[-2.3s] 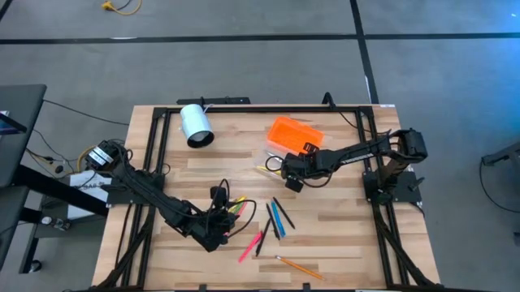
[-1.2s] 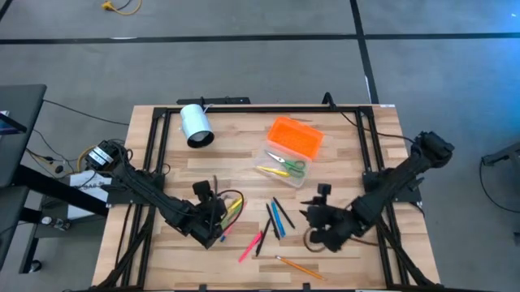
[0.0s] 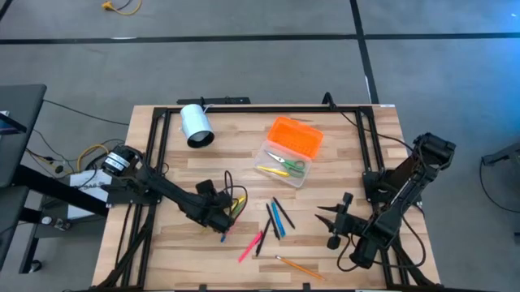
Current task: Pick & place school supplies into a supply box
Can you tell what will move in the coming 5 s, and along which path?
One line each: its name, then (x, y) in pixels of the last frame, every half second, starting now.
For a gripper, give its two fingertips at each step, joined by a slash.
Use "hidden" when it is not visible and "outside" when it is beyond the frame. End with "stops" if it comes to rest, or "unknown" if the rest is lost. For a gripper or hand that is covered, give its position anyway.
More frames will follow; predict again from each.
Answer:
robot's left gripper: (217, 197)/(220, 207) (212, 202)/(216, 212) (211, 208)/(213, 214) (213, 208)/(214, 209) (216, 199)/(216, 200) (218, 188)/(218, 189) (221, 183)/(221, 184) (242, 181)/(242, 181) (262, 169)/(262, 170) (272, 162)/(272, 162) (278, 163)/(278, 163)

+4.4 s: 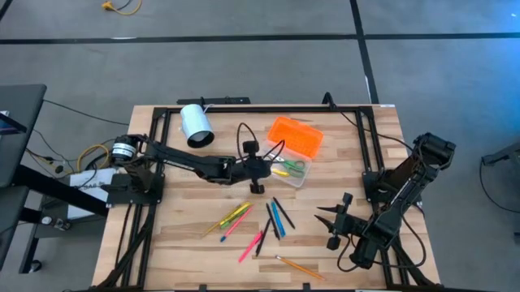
orange pencil: (300, 268) (300, 268) (300, 268) (300, 268) (300, 268) (300, 268) (300, 268) (301, 266) (303, 261) (309, 255) (315, 249)
robot's left gripper: (270, 162)/(270, 162) (277, 163)/(277, 164) (278, 161)/(278, 162) (278, 158)/(279, 164) (278, 159)/(279, 165) (262, 180)/(262, 187) (233, 200)/(234, 207) (229, 206)/(230, 212) stops
robot's right gripper: (315, 215)/(317, 208) (314, 215)/(317, 209) (314, 215)/(316, 208) (314, 215)/(316, 208) (314, 215)/(316, 209) (310, 232)/(311, 225) (299, 265)/(298, 258) (294, 268)/(294, 261) (302, 261)/(303, 254) (311, 252)/(312, 247) (313, 247)/(314, 247)

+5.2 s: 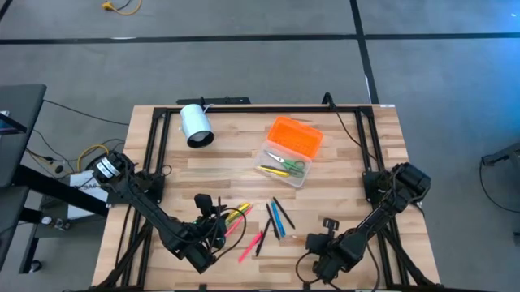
orange pencil: (317, 247) (321, 242) (317, 239) (320, 241) (324, 233) (324, 225) (321, 209) (308, 190) (292, 179) (276, 169) (275, 168)
robot's right gripper: (320, 244)/(320, 244) (325, 241)/(325, 241) (323, 241)/(323, 240) (322, 237)/(322, 236) (324, 230)/(324, 230) (325, 224)/(325, 224) (321, 210)/(321, 210) (311, 189)/(311, 189) (296, 172)/(296, 172) (286, 162)/(286, 162) (284, 160)/(284, 160)

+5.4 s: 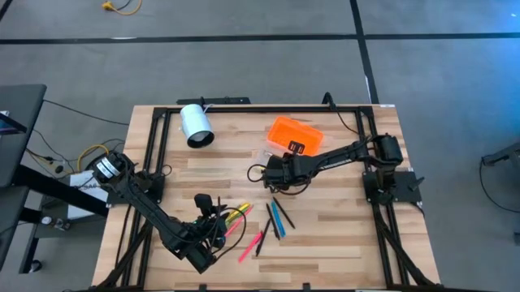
robot's left gripper: (227, 205)/(229, 212) (227, 205)/(229, 212) (226, 207)/(228, 214) (216, 220)/(218, 227) (212, 221)/(213, 228) (216, 222)/(217, 229) (215, 218)/(217, 224) (216, 214)/(217, 215) (217, 195)/(217, 195) (217, 194)/(217, 194) (209, 196)/(209, 196)
robot's right gripper: (284, 160)/(285, 157) (282, 161)/(284, 157) (278, 168)/(279, 165) (283, 187)/(284, 183) (308, 214)/(309, 209) (320, 224)/(321, 219) (319, 227)/(320, 222) (317, 235)/(317, 230) (315, 239)/(316, 234) stops

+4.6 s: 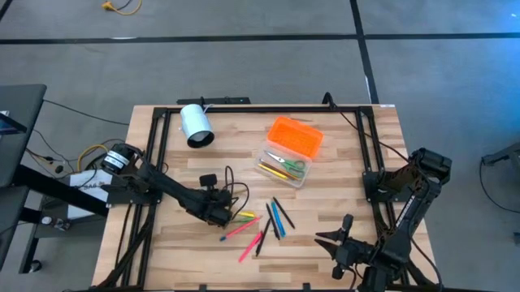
robot's left gripper: (216, 195)/(216, 195) (209, 196)/(209, 196) (208, 198)/(208, 200) (209, 199)/(209, 201) (210, 196)/(210, 196) (210, 194)/(210, 194) (209, 194)/(209, 194) (213, 190)/(213, 197) (227, 188)/(228, 197) (237, 187)/(237, 196) (237, 190)/(237, 194)

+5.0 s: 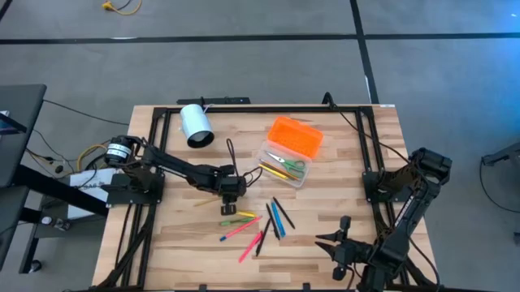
yellow pencil: (216, 199) hidden hidden hidden (213, 212) stops
robot's left gripper: (237, 190)/(237, 194) (234, 194)/(234, 194) (236, 197)/(236, 198) (235, 200)/(235, 201) (234, 204)/(234, 210) (234, 205)/(233, 211) (232, 202)/(232, 208) (232, 200)/(232, 200) (231, 191)/(231, 191) (232, 193)/(232, 193) (231, 190)/(231, 196)
robot's right gripper: (315, 242)/(316, 237) (314, 241)/(315, 236) (312, 237)/(312, 232) (310, 236)/(311, 231) (310, 237)/(311, 232) (310, 237)/(311, 232) (310, 237)/(311, 232) (310, 236)/(311, 232) stops

